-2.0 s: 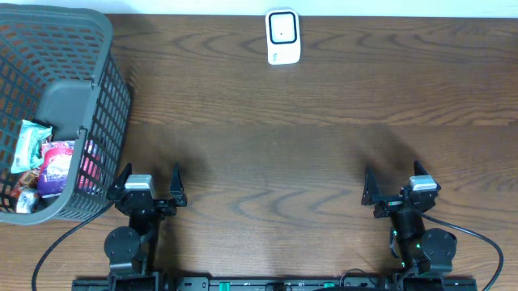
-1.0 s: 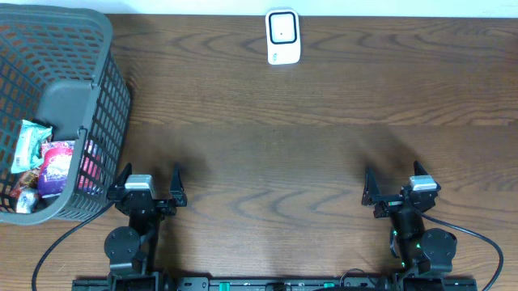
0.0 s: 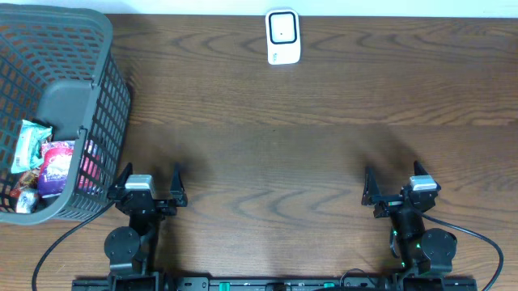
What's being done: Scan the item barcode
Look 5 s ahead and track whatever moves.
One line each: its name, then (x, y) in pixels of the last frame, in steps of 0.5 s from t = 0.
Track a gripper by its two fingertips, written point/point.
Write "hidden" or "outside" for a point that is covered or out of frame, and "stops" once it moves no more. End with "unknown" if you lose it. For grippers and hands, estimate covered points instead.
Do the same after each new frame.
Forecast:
robot's left gripper: (132, 163)/(176, 165) (124, 153)/(172, 156) (77, 171)/(140, 169) (103, 47)/(165, 65) (124, 30)/(175, 46) (45, 5)/(104, 0) outside (11, 109)/(35, 71) (50, 140)/(73, 110) (64, 158)/(84, 129) (79, 164)/(85, 157)

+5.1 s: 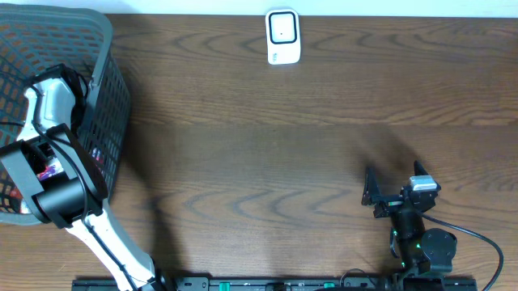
purple and pink pouch: (68, 162) (45, 135) (57, 73) (161, 55) (263, 90) (290, 114) (298, 116) stops
small orange and white pack: (28, 201) (41, 199) hidden hidden (49, 198) (49, 198) (49, 198) (49, 198) hidden hidden hidden
robot's left gripper: (81, 161)/(82, 159) (45, 119)/(47, 116) (14, 46)/(16, 42) (203, 28)/(207, 28) (274, 92)/(277, 92) (286, 105)/(318, 111) (119, 19)/(173, 8) outside/(17, 62) (14, 110)/(53, 89) (11, 122)/(51, 106) (20, 126)/(52, 115)

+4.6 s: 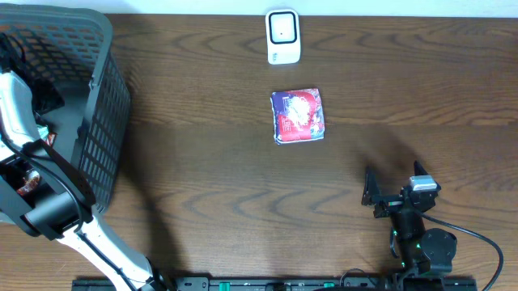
teal packet: (31, 147) hidden hidden hidden hidden hidden (133, 33) (193, 76) (249, 116) stops
red-brown candy bar: (34, 167) (35, 166) (37, 164) (45, 151) (48, 71) (94, 38) (173, 53) (219, 94) (262, 133) stops
robot's left gripper: (12, 120)/(49, 106) (23, 132)/(56, 121) (30, 150)/(55, 142) (40, 133)/(44, 132) (10, 38)/(15, 36) (56, 11)/(62, 10) (200, 32)/(204, 32) (255, 94)/(258, 94) (250, 103)/(272, 103) (189, 48)/(233, 50) (28, 67)/(76, 40)

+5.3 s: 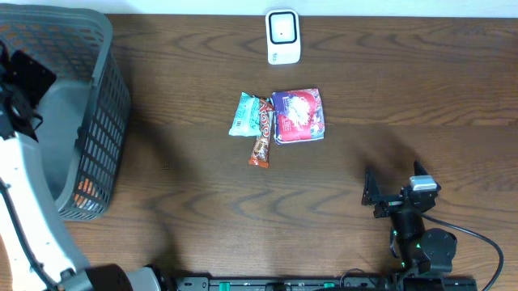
small orange and white pack: (85, 192) (85, 192) (85, 192) hidden hidden hidden (58, 87) (186, 71) (229, 106) (225, 109) (222, 112)
robot's left gripper: outside/(33, 72) (42, 155)/(68, 121) (65, 186)/(87, 153) (79, 201)/(99, 168) (89, 192)/(94, 183) (43, 134)/(46, 123) (44, 62)/(51, 53) (197, 55)/(206, 53) (233, 94)/(242, 93) (230, 103)/(252, 102) (202, 85)/(231, 84)

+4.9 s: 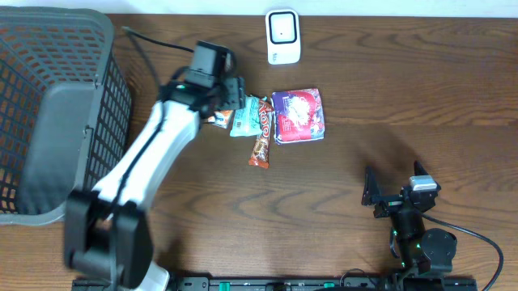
robot's left gripper: (212, 90)/(239, 89) (125, 73)/(160, 67) (107, 82)/(147, 73) (158, 79)/(196, 83) (188, 80)/(224, 96) (227, 90)/(263, 104) (210, 86)/(249, 95) (154, 84)/(196, 81) (151, 85)/(191, 76) stops
robot's right gripper: (369, 167)/(412, 162) (369, 167)/(412, 162) (369, 167)/(412, 162) (369, 167)/(412, 162) (369, 167)/(412, 162) (369, 167)/(412, 162) (369, 167)/(412, 162) (369, 167)/(412, 162) (369, 167)/(413, 162) (370, 162)/(417, 151) (376, 136)/(428, 119)

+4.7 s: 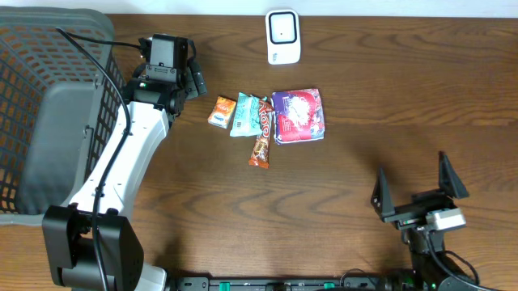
purple and pink pouch: (298, 116) (298, 116) (298, 116) (298, 116) (298, 116) (298, 116) (298, 116) (309, 111) (328, 103) (346, 95) (364, 108)
robot's right gripper: (381, 166)/(437, 152) (360, 117)/(404, 99) (318, 84)/(340, 73) (293, 90)/(328, 91) (305, 98)/(344, 98) (300, 108)/(336, 108) (308, 108)/(332, 112) (307, 116)/(311, 116) (309, 117)/(309, 117) (360, 93)/(360, 93) (380, 110)/(380, 110)

